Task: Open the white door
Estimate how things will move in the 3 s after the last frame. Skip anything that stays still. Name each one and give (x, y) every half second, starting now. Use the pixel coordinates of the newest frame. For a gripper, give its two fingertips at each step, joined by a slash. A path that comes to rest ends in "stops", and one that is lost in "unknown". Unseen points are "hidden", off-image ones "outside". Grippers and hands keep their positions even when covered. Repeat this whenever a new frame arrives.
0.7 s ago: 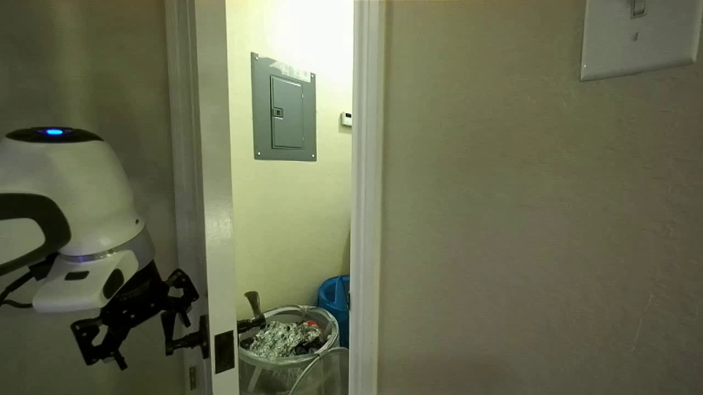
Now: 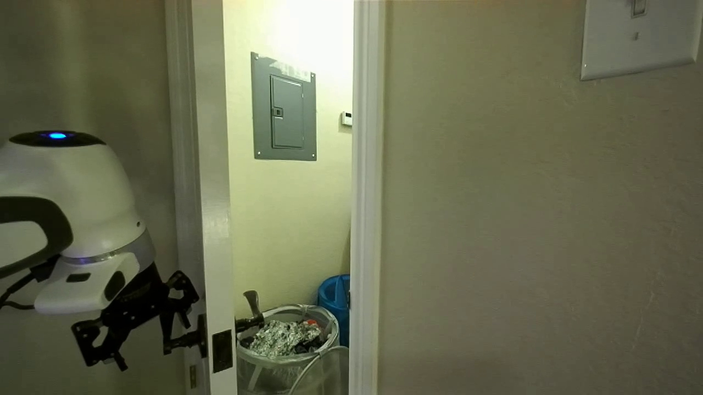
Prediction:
gripper: (126, 366)/(183, 328) (133, 337)/(184, 300) (134, 321)/(183, 286) (134, 298)/(177, 266) (91, 281)/(135, 252) (19, 279)/(83, 249) outside/(72, 252)

